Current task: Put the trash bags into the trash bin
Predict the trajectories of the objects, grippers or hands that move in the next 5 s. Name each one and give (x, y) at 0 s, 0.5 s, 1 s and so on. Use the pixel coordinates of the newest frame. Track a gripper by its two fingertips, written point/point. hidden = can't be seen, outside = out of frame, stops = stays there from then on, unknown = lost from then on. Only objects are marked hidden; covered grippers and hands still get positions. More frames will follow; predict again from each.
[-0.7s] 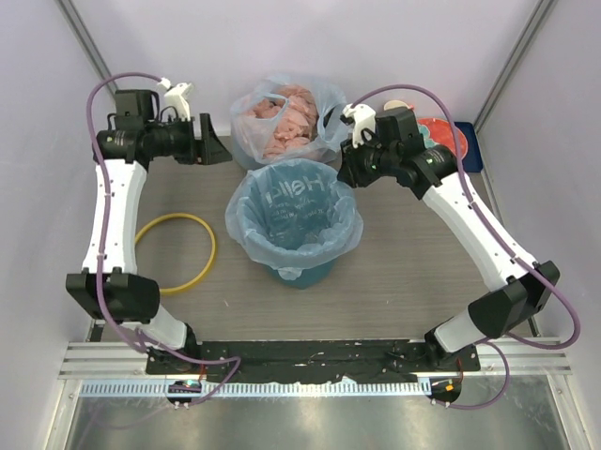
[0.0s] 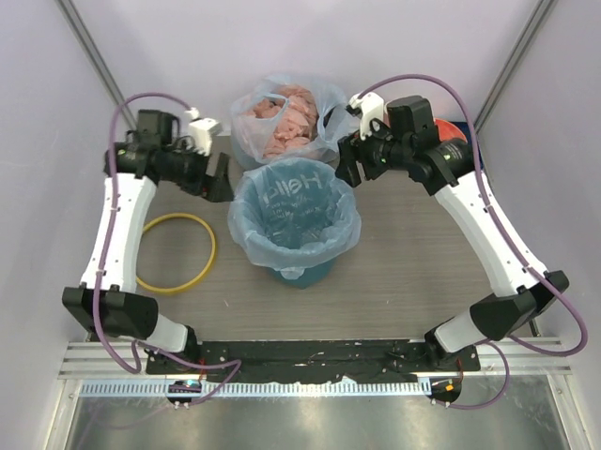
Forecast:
yellow plastic ring: (172, 252) (172, 252) (172, 252) (172, 252) (177, 236) (174, 217) (198, 160) (281, 194) (291, 205) (294, 205) (297, 206)
robot's left gripper: (209, 187)/(233, 196) (136, 261)/(155, 256) (119, 267)/(131, 262) (125, 269)/(134, 266) (135, 244)/(141, 241) (137, 232)/(138, 231) (141, 169)/(142, 169) (240, 170)/(241, 171) (247, 181)/(248, 181) (252, 177)/(253, 177) (255, 181)/(256, 181)
robot's right gripper: (337, 174)/(357, 159) (351, 188)/(374, 171) (351, 191)/(374, 175) (351, 191)/(374, 176) (350, 191)/(372, 176) (350, 191)/(372, 176) (350, 191)/(373, 176) (361, 173)/(387, 161) (360, 172)/(382, 163) (346, 189)/(361, 182) (349, 193)/(354, 190)

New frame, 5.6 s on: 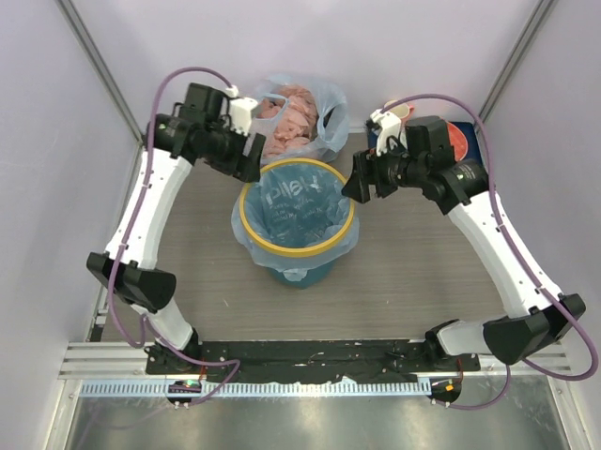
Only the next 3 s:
robot's left gripper: (235, 167)/(259, 177) (245, 181)/(263, 204) (251, 192)/(266, 221) (250, 191)/(265, 222) (251, 168)/(267, 197) (240, 160)/(262, 176) (169, 187)/(197, 181)
robot's right gripper: (343, 191)/(363, 180) (333, 200)/(346, 180) (331, 219)/(339, 197) (333, 226)/(339, 199) (331, 216)/(339, 193) (333, 194)/(346, 177) (398, 163)/(425, 160)

